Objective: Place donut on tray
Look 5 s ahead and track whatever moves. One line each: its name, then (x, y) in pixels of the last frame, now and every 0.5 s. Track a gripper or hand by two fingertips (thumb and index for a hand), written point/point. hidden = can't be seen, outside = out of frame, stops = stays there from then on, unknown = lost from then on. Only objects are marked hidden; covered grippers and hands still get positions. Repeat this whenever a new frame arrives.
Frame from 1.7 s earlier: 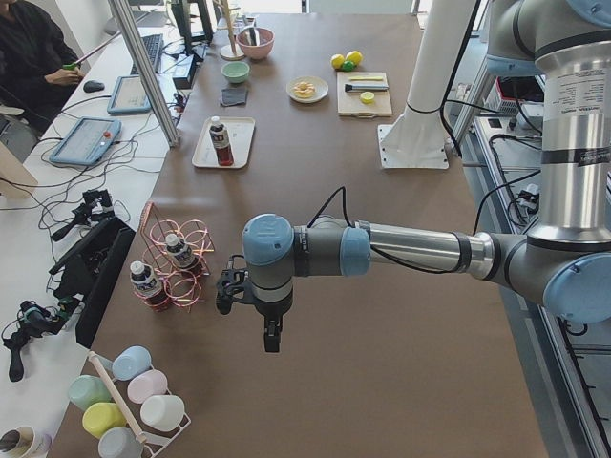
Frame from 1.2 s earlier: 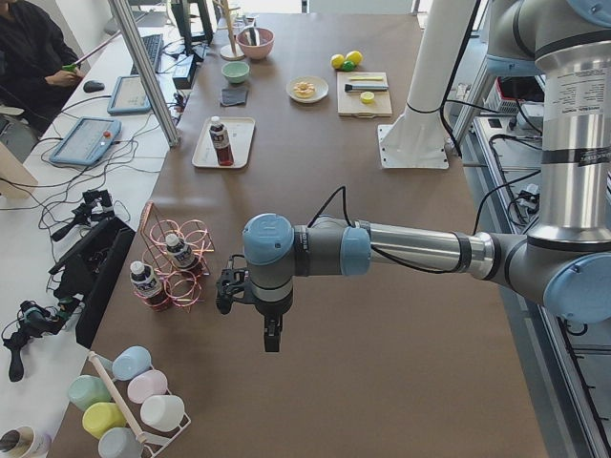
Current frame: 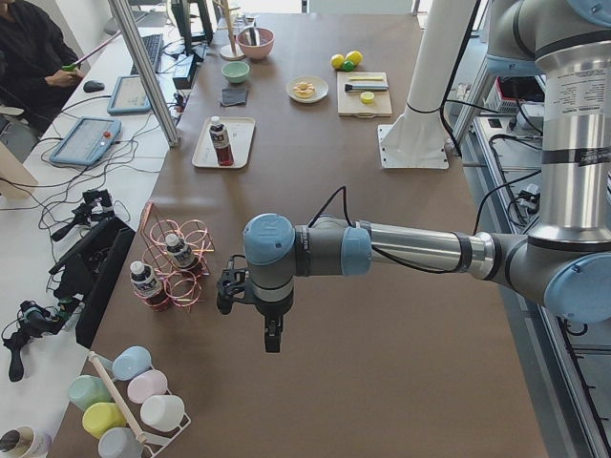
left gripper (foreground arm): (272, 352)/(273, 346) (275, 356)/(276, 350) (278, 359)/(279, 354) (281, 363)/(282, 357) (284, 365)/(285, 359) (288, 368)/(289, 362) (290, 369)/(291, 363) (291, 369)/(292, 364) (289, 369)/(290, 364) stops
right gripper (far arm): outside outside outside outside outside outside outside (303, 48)/(303, 46) (307, 69)/(307, 66) (309, 76)/(309, 73) (311, 80)/(312, 78)
hand on the left: (74, 73)/(78, 78) (73, 74)/(78, 78) (73, 74)/(78, 78) (72, 74)/(77, 78) (64, 74)/(69, 79) (53, 74)/(58, 80) stops

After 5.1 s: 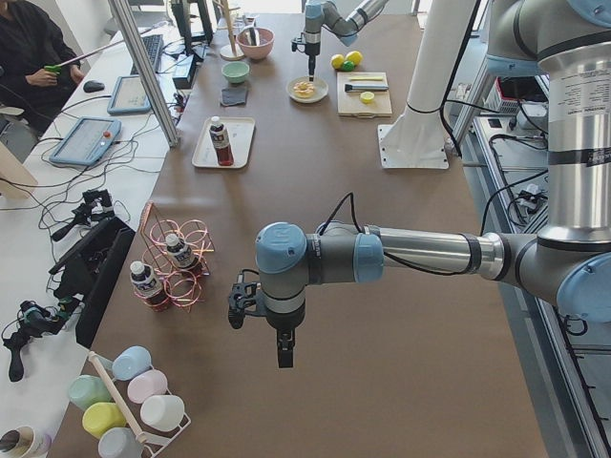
white plate with donut: (307, 89) (309, 88) (305, 86) (290, 87) (268, 89) (246, 102) (229, 120) (227, 125) (225, 130) stops
right gripper (far arm): (311, 81)/(312, 79) (311, 81)/(312, 79) (307, 76)/(308, 75) (293, 76)/(294, 74) (274, 77)/(275, 76) (254, 89)/(255, 87) (237, 107)/(240, 104) (234, 110)/(240, 107) (230, 112)/(240, 109) (235, 107)/(246, 103) (256, 82)/(263, 79)
hand on the left: (53, 73)/(57, 78) (53, 73)/(57, 77) (53, 73)/(57, 77) (56, 70)/(60, 75) (62, 66)/(67, 71) (65, 64)/(70, 69) (65, 65)/(71, 69) (67, 68)/(72, 72) (69, 70)/(74, 75) (68, 74)/(73, 79) (64, 80)/(68, 85)

